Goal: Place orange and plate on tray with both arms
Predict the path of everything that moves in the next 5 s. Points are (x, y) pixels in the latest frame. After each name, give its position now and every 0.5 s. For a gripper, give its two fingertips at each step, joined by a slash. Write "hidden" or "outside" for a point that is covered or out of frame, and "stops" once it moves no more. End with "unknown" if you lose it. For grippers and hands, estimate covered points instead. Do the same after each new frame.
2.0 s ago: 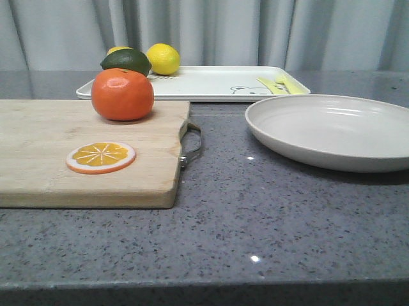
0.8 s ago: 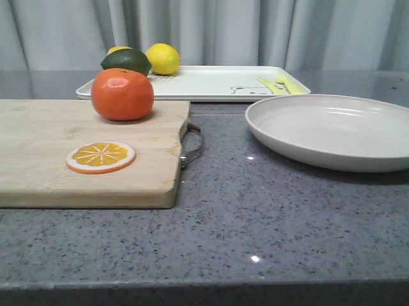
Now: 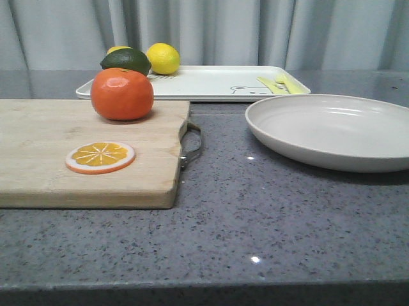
whole orange: (122, 94) (122, 94) (122, 94) (122, 94) (122, 94) (122, 94) (122, 94) (121, 94) (141, 50) (272, 46) (318, 92)
robot's left gripper: outside outside outside outside outside (94, 45)/(136, 36) (105, 82)/(146, 76) (107, 87)/(143, 82) (133, 43)/(167, 36) (258, 38)/(299, 31) (303, 92)/(346, 90)

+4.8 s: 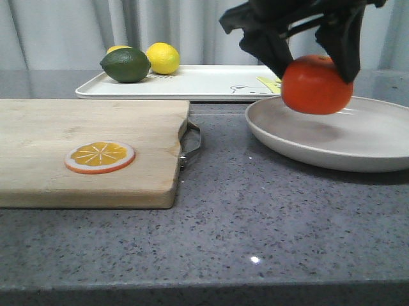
whole orange: (317, 85) (320, 102) (322, 108) (323, 112) (323, 112) (322, 112) (320, 112) (318, 112) (312, 113) (288, 83) (258, 49)
round white plate: (337, 132) (337, 132) (337, 132) (337, 132) (337, 132) (336, 132) (335, 132) (333, 132) (329, 133) (308, 102) (276, 66)
robot's left gripper: (301, 76)/(344, 73) (302, 92)/(349, 91) (301, 87)/(351, 85) (297, 29)/(336, 21) outside outside outside outside outside outside outside
robot's right gripper: outside outside outside outside outside outside outside (403, 127)/outside outside (407, 122)/outside (353, 63)/(356, 64)

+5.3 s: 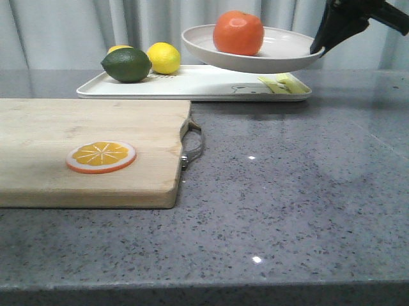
whole orange: (238, 34) (210, 49) (201, 61) (203, 70) stops
round white plate: (253, 49) (221, 61) (210, 70) (208, 78) stops
robot's right gripper: (321, 53)/(323, 54) (281, 64)/(283, 65) (267, 79)/(268, 80) (261, 75)/(271, 81) (268, 58)/(272, 60) (289, 34)/(289, 34) (301, 6)/(301, 6) outside outside outside outside

